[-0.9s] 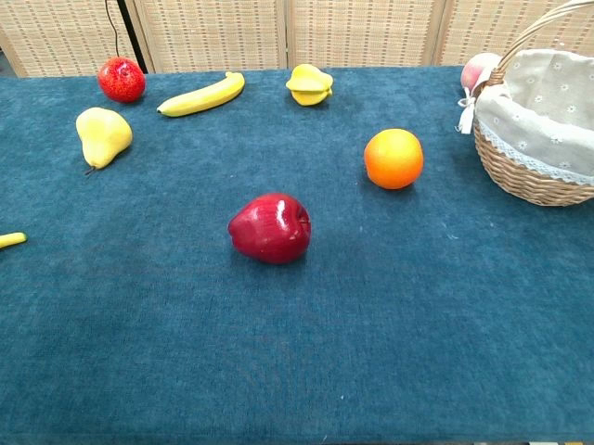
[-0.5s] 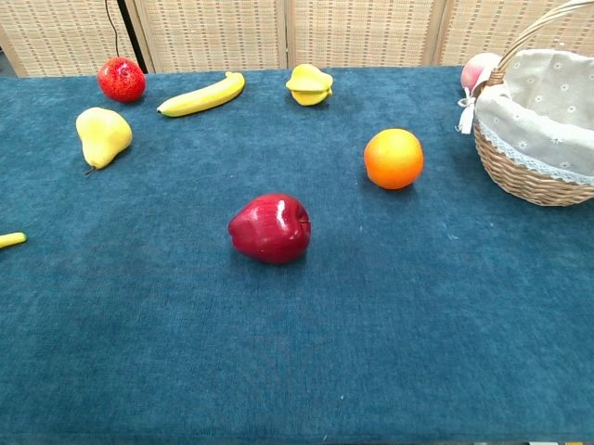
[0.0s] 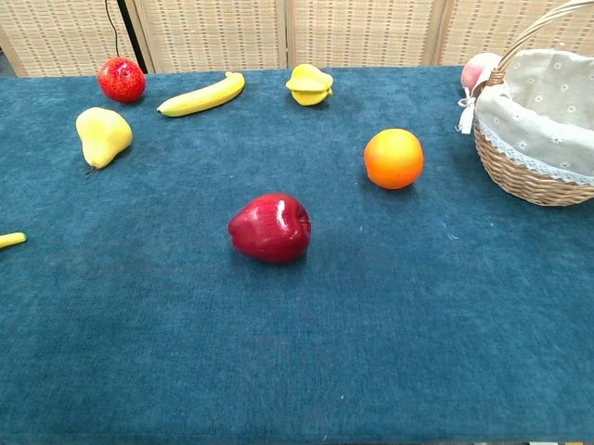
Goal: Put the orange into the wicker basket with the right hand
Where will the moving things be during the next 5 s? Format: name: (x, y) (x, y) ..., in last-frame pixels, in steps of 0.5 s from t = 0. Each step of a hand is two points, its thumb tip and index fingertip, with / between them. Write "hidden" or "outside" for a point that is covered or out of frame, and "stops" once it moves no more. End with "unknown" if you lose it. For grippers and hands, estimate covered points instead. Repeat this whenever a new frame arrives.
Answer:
orange: (394, 159) (394, 159) (394, 159) (394, 159) (394, 159) (403, 170) (412, 136) (456, 75) (511, 35) (562, 43) (589, 58)
right robot hand: outside (592, 273)/(537, 176) (518, 245)/(459, 151) (430, 215)/(380, 132) (386, 201)/(349, 129) (380, 197)/(365, 167) (382, 168)/(371, 144) (420, 110)/(408, 83) (469, 69)/(455, 41) (523, 77)/(506, 47) (557, 95)/(539, 65)

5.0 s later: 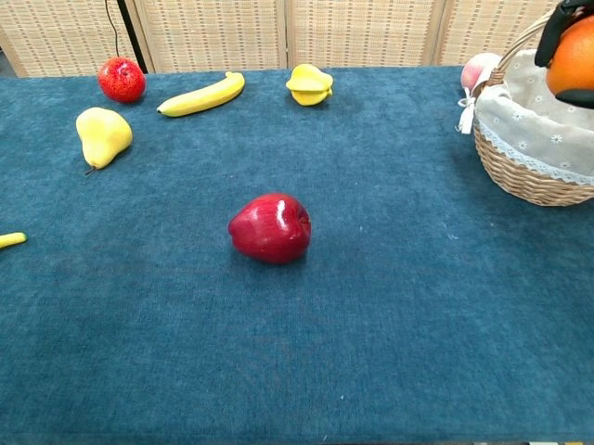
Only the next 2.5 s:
orange: (589, 58) (586, 58) hidden (580, 124) (541, 123) (560, 130)
right robot hand: (557, 95)/(539, 65) (551, 89)/(538, 62) (582, 88)/(575, 48) (592, 97)/(590, 50) outside outside

